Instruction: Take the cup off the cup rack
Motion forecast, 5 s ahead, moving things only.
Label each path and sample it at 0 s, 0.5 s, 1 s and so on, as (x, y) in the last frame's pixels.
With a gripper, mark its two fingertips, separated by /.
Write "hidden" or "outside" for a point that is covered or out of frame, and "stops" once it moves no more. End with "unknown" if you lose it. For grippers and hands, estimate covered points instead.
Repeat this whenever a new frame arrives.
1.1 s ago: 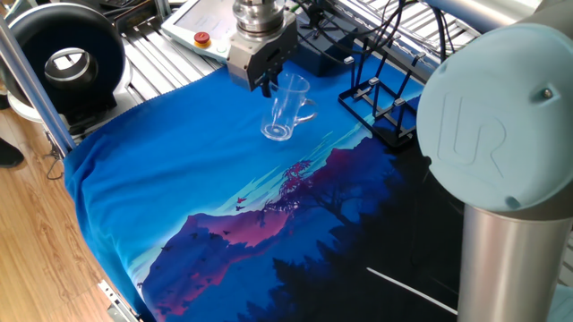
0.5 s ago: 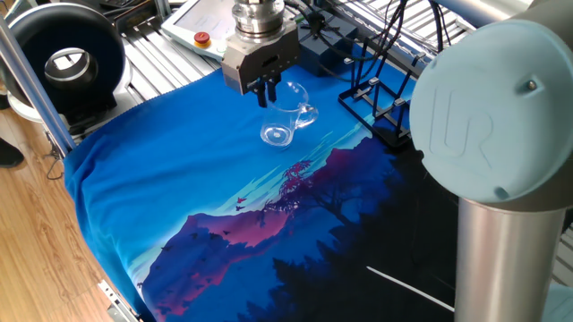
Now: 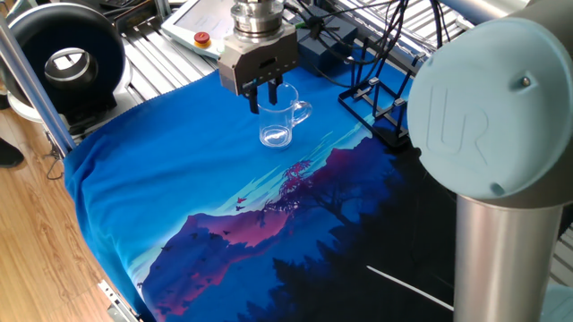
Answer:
gripper: (257, 112)/(274, 104) (256, 106)/(273, 98) (261, 74)/(270, 69) (270, 28)/(277, 24) (277, 22)/(280, 21) (277, 26)/(279, 25) (265, 33)/(268, 31) (260, 35)/(263, 34) stops

